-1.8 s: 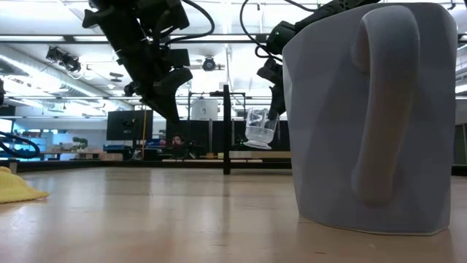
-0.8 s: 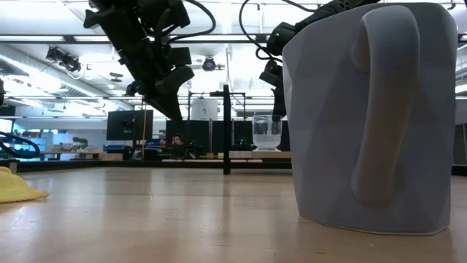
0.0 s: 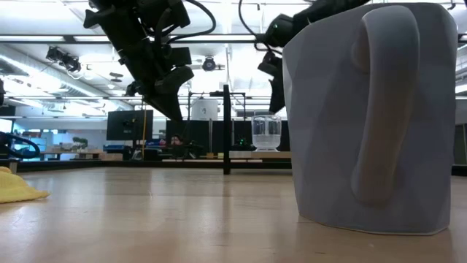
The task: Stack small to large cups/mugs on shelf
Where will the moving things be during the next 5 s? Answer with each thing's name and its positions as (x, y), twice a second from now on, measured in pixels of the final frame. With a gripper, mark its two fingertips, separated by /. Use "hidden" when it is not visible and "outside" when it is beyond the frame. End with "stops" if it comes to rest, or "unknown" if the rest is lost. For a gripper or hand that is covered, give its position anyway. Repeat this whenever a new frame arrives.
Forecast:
robot's right gripper: (271, 109)/(274, 110) (300, 68)/(303, 70) (341, 34)/(342, 37) (375, 91)/(375, 91) (371, 108)/(372, 109) (358, 110)/(359, 111) (362, 124)/(363, 125) (363, 126)/(364, 127) (354, 125)/(355, 126) (354, 126)/(354, 126) (350, 94)/(350, 94)

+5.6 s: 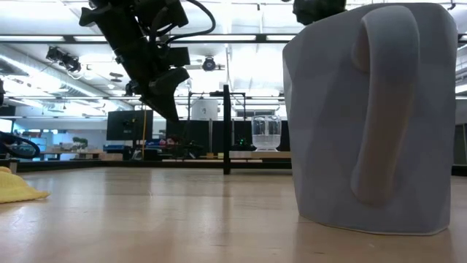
robot's right gripper: (327, 54)/(327, 54) (329, 81)/(329, 81) (333, 105)/(333, 105) (327, 107)/(327, 107) (326, 107)/(326, 107) (327, 110)/(328, 110) (327, 114)/(327, 114) (326, 115)/(326, 115) (324, 118)/(324, 118) (321, 118)/(324, 118) (324, 97)/(327, 98)

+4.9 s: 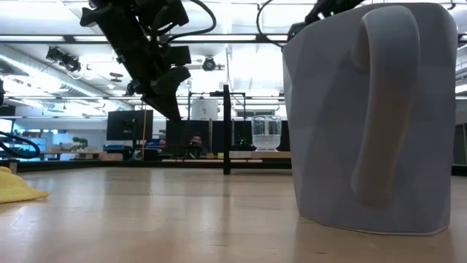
large grey mug: (371, 120) (371, 120) (371, 120) (371, 120) (371, 120) (371, 120) (371, 121) (372, 123) (381, 125) (393, 127) (388, 77)
robot's right gripper: (321, 104)/(324, 105) (326, 56)/(329, 59) outside outside (366, 17)/(364, 28) (371, 41)/(367, 53) (368, 45)/(364, 58) (372, 84)/(369, 92) (365, 86)/(364, 90) (364, 96)/(364, 96) (373, 58)/(373, 59)

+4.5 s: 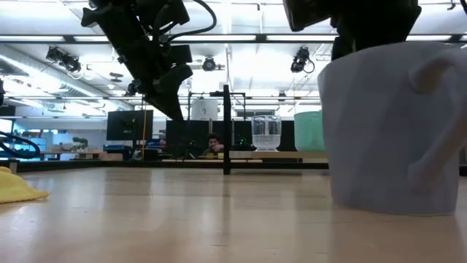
large grey mug: (393, 127) (388, 77) (370, 50) (360, 76) (362, 96) (356, 107) (363, 123) (363, 128) (363, 130) stops
robot's left gripper: (179, 121)/(180, 121) (180, 120)/(181, 121) (180, 121)/(181, 121) (180, 121)/(180, 121) (181, 128)/(181, 128) stops
robot's right gripper: (364, 96)/(364, 96) (373, 58)/(373, 59) (377, 37)/(377, 37) (367, 62)/(367, 62) (368, 82)/(368, 82) (365, 95)/(366, 95) (367, 110)/(367, 110) (363, 113)/(363, 113) (365, 117)/(365, 117) (361, 115)/(361, 115) (360, 115)/(360, 115)

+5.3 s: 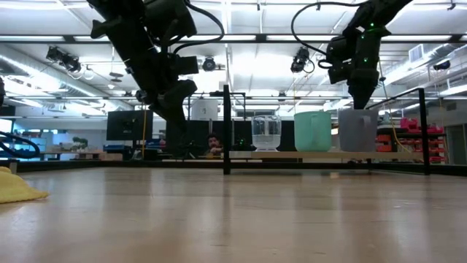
robot's left gripper: (184, 130)/(185, 130) (184, 130)/(185, 130) (184, 130)/(185, 130) (186, 129)/(186, 129) (189, 127)/(190, 127) (189, 127)/(190, 127) (224, 53)/(224, 52) outside outside outside (105, 4)/(105, 2)
robot's right gripper: (360, 115)/(360, 115) (358, 115)/(358, 115) (358, 114)/(359, 114) (344, 86)/(345, 87) (331, 1)/(331, 2) outside outside outside outside outside outside

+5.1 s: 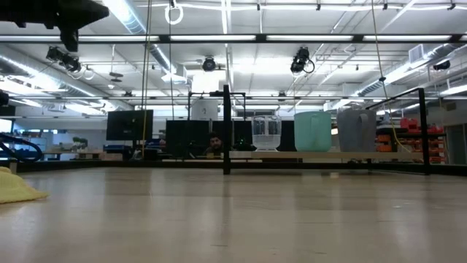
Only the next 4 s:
robot's left gripper: (110, 12)/(109, 10) (125, 34)/(125, 33) (129, 72)/(129, 71) (130, 87)/(130, 86) (131, 96)/(131, 96) stops
robot's right gripper: outside outside outside (442, 15)/(436, 18) (391, 39)/(388, 41) stops

